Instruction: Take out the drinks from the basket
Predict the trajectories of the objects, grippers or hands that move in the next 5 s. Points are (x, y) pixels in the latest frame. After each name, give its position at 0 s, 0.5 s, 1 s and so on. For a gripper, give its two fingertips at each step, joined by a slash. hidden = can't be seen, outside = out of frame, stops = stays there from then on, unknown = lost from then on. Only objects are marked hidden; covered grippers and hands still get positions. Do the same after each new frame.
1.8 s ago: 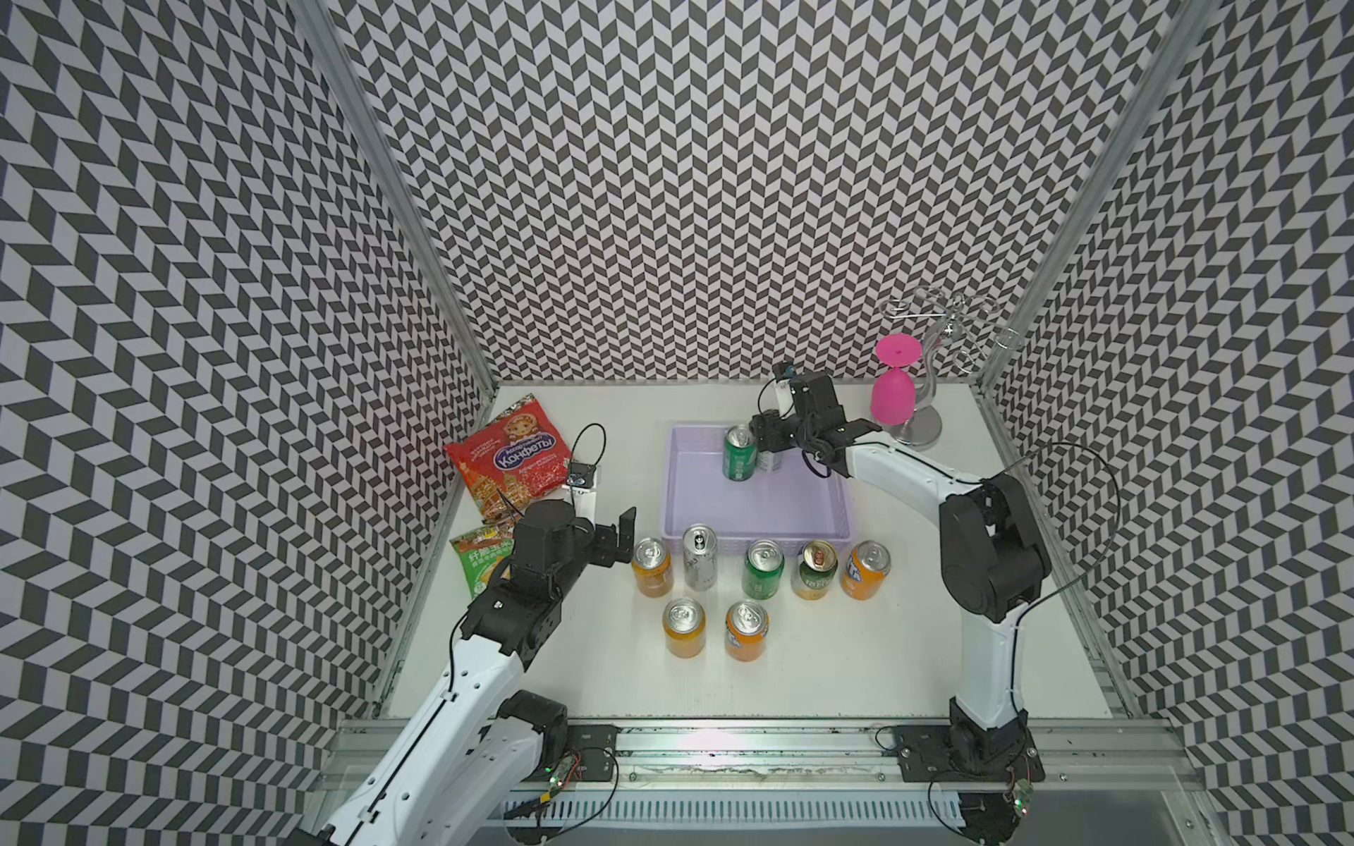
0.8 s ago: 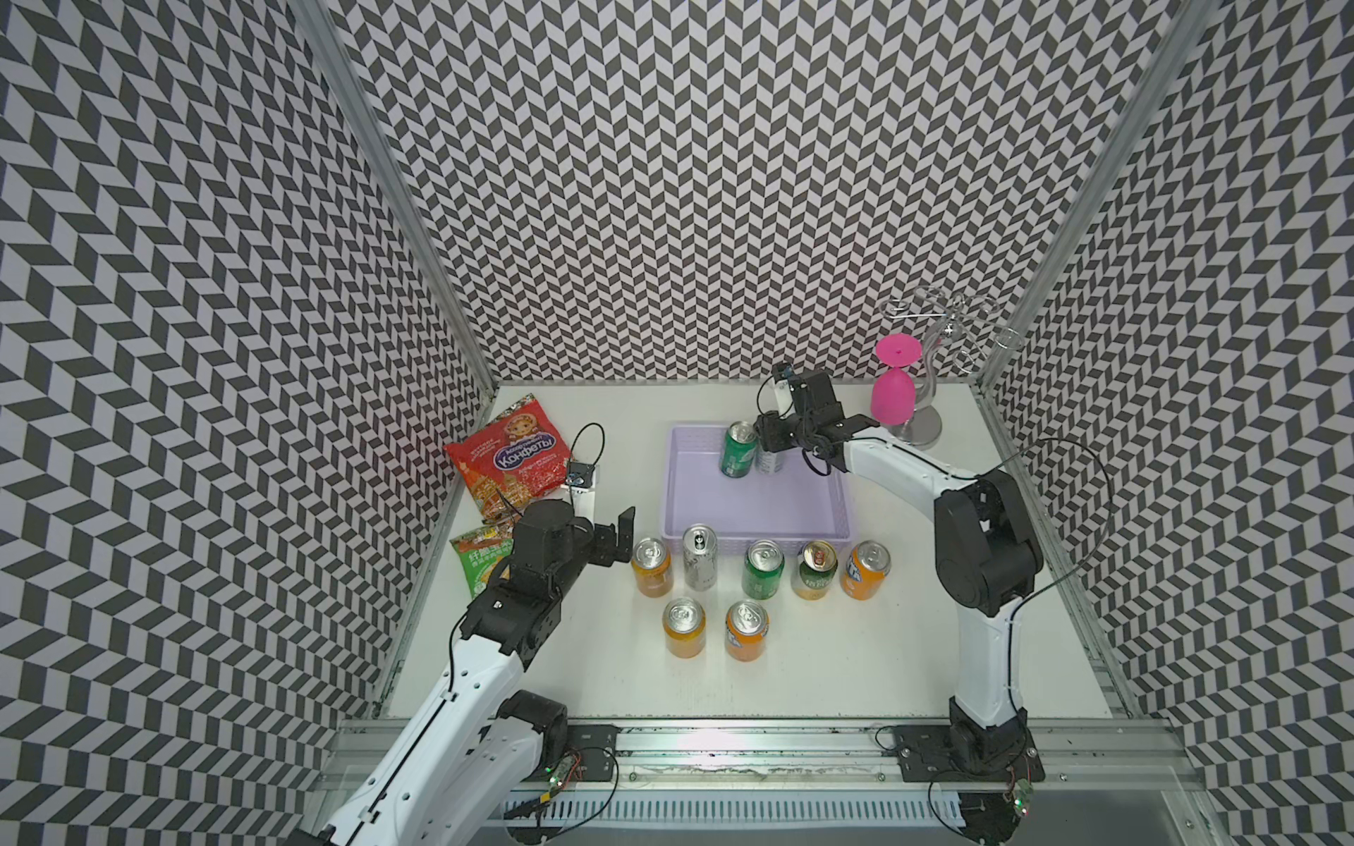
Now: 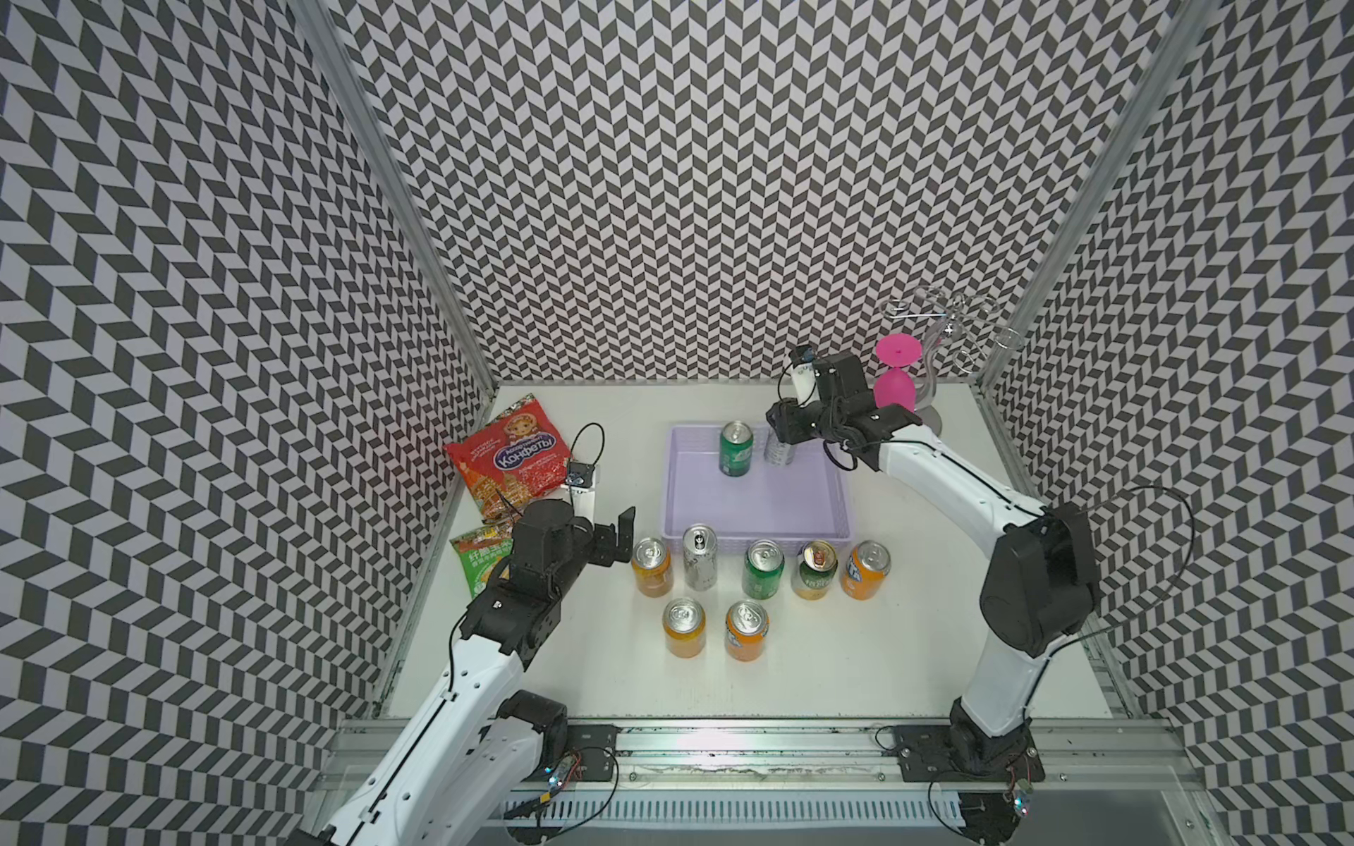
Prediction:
slim silver can: (781, 440) (783, 478) (789, 520) (800, 574) (804, 611) (803, 624) stops
robot's right gripper: (769, 415)/(797, 407) (779, 440)/(809, 428) (774, 510)/(803, 490) (787, 556)/(815, 533) (792, 599)/(820, 580) (786, 608)/(813, 590) (785, 612)/(814, 593) (775, 606)/(815, 580) (777, 578)/(825, 547) (768, 522)/(819, 492) (752, 468)/(800, 446)

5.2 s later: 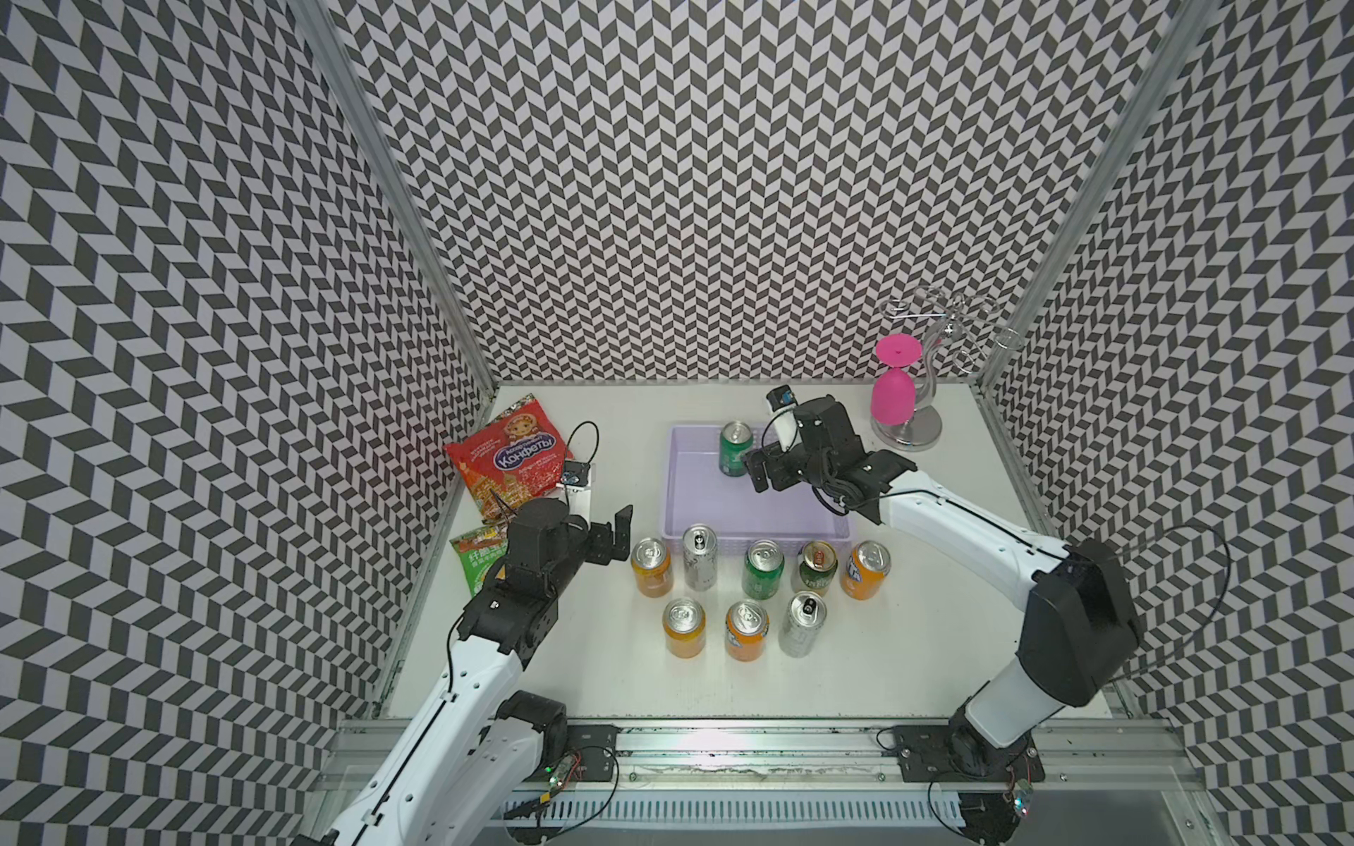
green soda can: (734, 448) (732, 448) (732, 448) (732, 448) (734, 450) (745, 453) (768, 447) (796, 462) (827, 499) (850, 546) (858, 588)
robot's right gripper: (744, 459)/(790, 439) (726, 447)/(769, 430) (720, 453)/(761, 436) (720, 454)/(751, 441) (721, 453)/(749, 441) (733, 456)/(762, 444) (753, 449)/(785, 435) (780, 473)/(815, 456) (811, 513)/(850, 497) (836, 553)/(876, 544) (848, 592)/(888, 588)

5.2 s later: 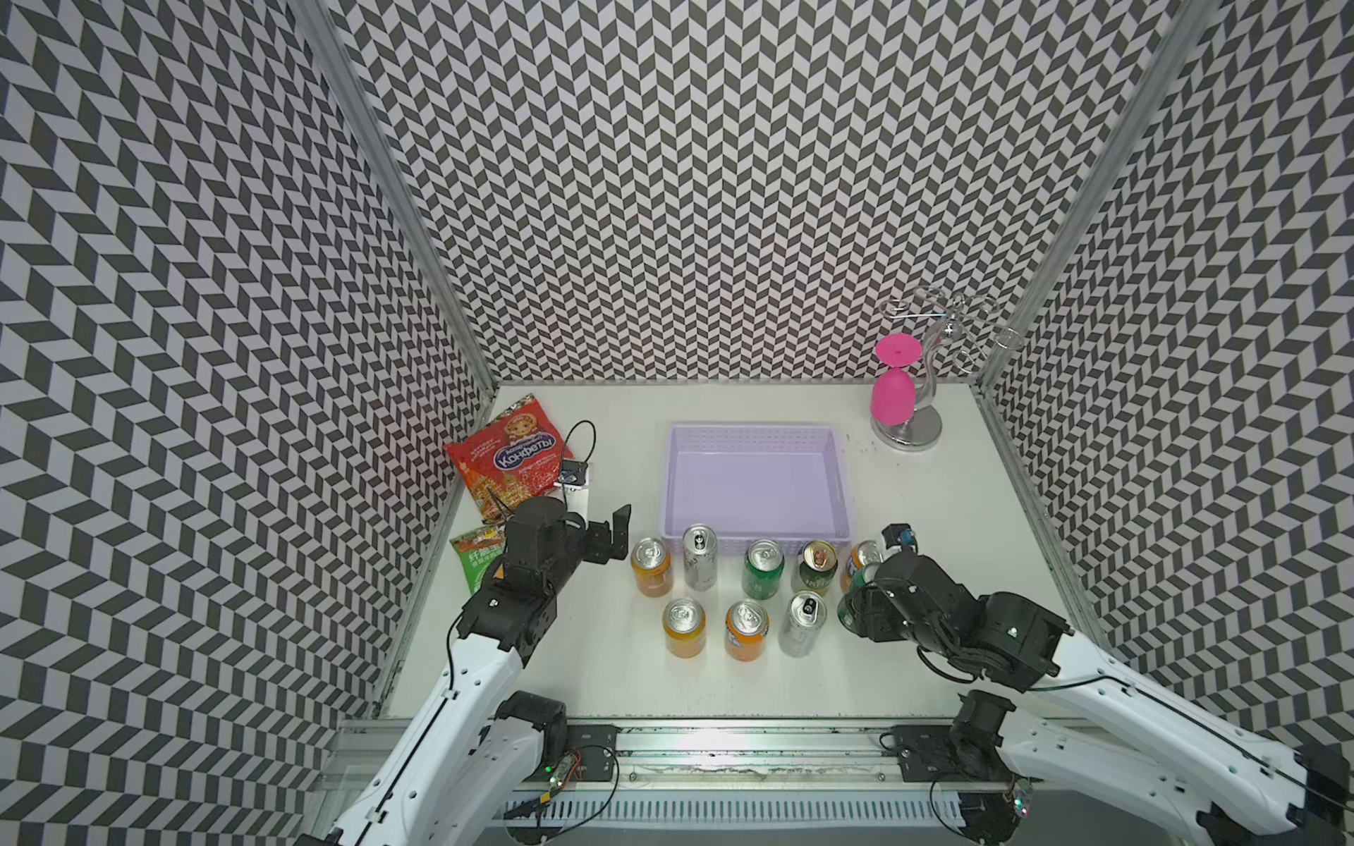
robot's left gripper: (572, 499)/(628, 508) (573, 499)/(629, 508) (573, 499)/(629, 508) (573, 499)/(629, 509) (572, 499)/(628, 508) (573, 500)/(628, 509) (572, 486)/(628, 493) (570, 482)/(627, 488) (570, 480)/(627, 485) (570, 477)/(627, 482) (558, 485)/(614, 480)
robot's right gripper: (848, 600)/(888, 597) (841, 614)/(879, 614) (839, 613)/(877, 615) (840, 616)/(880, 618) (835, 609)/(881, 613) (836, 572)/(891, 578) (853, 504)/(917, 500) (910, 428)/(978, 433) (967, 457)/(1030, 478) (949, 490)/(1004, 511) (930, 489)/(983, 504)

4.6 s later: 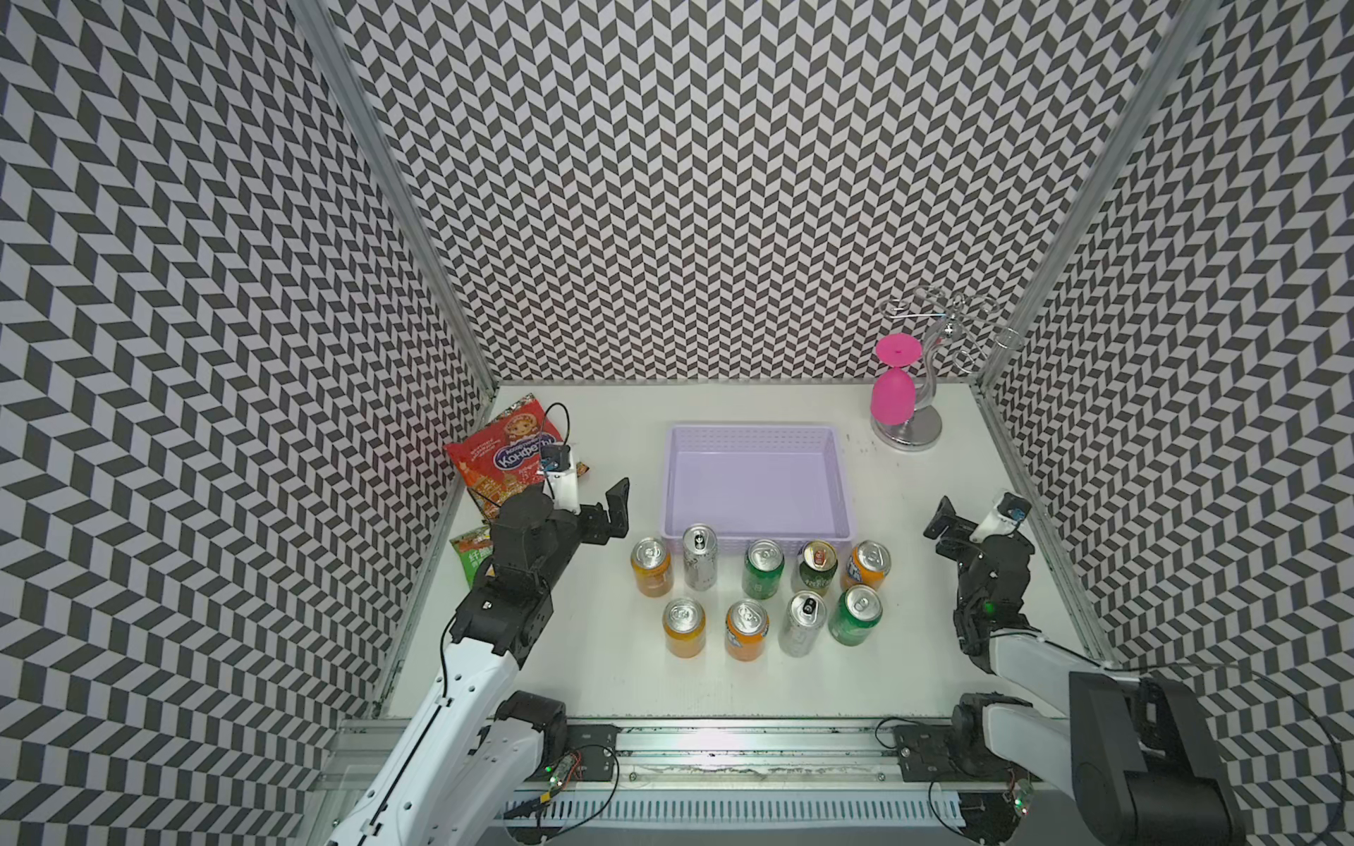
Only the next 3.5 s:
robot's left gripper: (570, 477)/(627, 482) (555, 486)/(610, 479) (544, 483)/(598, 467) (519, 506)/(572, 482) (511, 510)/(565, 490) (533, 500)/(587, 492) (540, 482)/(593, 479) (542, 482)/(594, 479)
robot's right gripper: (945, 499)/(999, 520) (928, 487)/(981, 501) (906, 490)/(959, 496) (901, 475)/(955, 478) stops

